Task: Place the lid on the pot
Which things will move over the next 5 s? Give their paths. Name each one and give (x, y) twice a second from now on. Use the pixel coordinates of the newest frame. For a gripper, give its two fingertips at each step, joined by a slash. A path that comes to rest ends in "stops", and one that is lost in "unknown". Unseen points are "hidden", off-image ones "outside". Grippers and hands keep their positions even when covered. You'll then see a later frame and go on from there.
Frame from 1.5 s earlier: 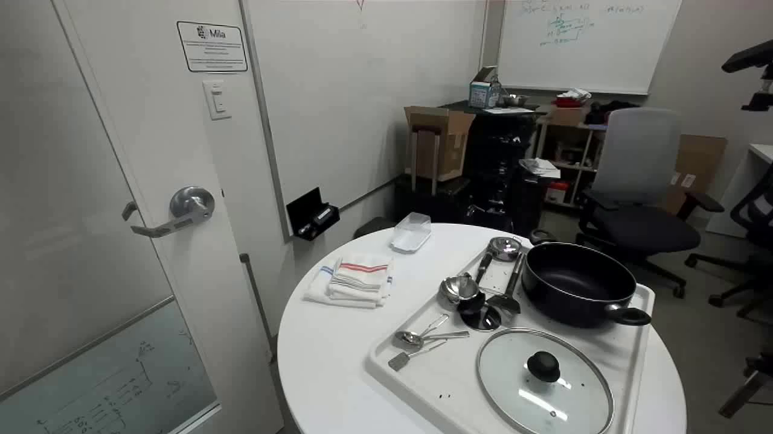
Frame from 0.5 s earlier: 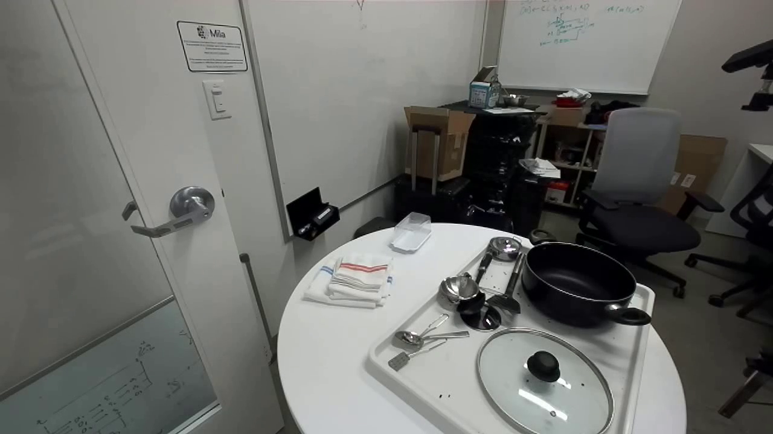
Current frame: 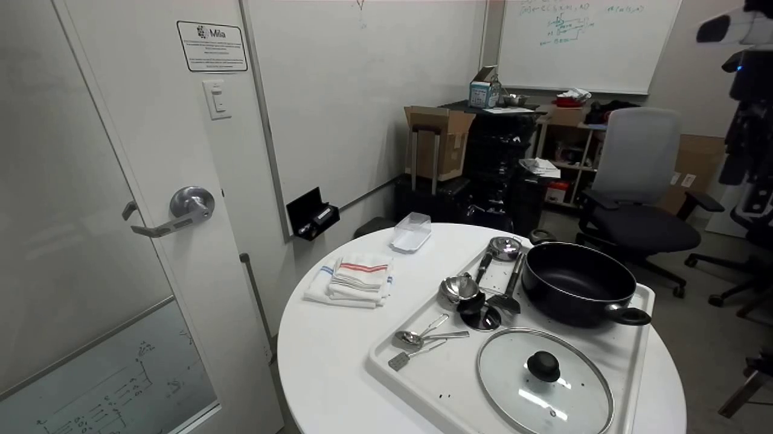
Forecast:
glass lid with black knob: (545, 382) (545, 382) (545, 382) (545, 382) (545, 382) (545, 382) (545, 382) (544, 381) (541, 377) (545, 369) (556, 345)
gripper: (725, 182)/(742, 211) (664, 226)/(689, 257) (624, 252)/(651, 285) (589, 280)/(614, 315) (569, 306)/(591, 341) (559, 329)/(580, 366) (542, 339)/(561, 377) (536, 346)/(550, 376) (536, 350)/(546, 371) (538, 344)/(549, 365) (550, 312)/(561, 333)

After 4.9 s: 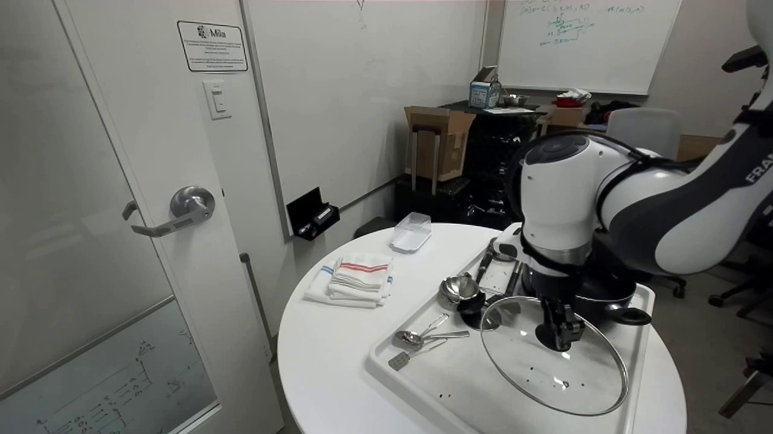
glass lid with black knob: (554, 354) (561, 321) (568, 287) (574, 260) (576, 260) (578, 264) (582, 265) stops
gripper: (548, 324)/(559, 345) (554, 277)/(559, 294) (567, 247)/(567, 259) (578, 238)/(574, 248) (582, 240)/(573, 248) (585, 245)/(574, 251) (590, 247)/(577, 252) (593, 249)/(579, 253) stops

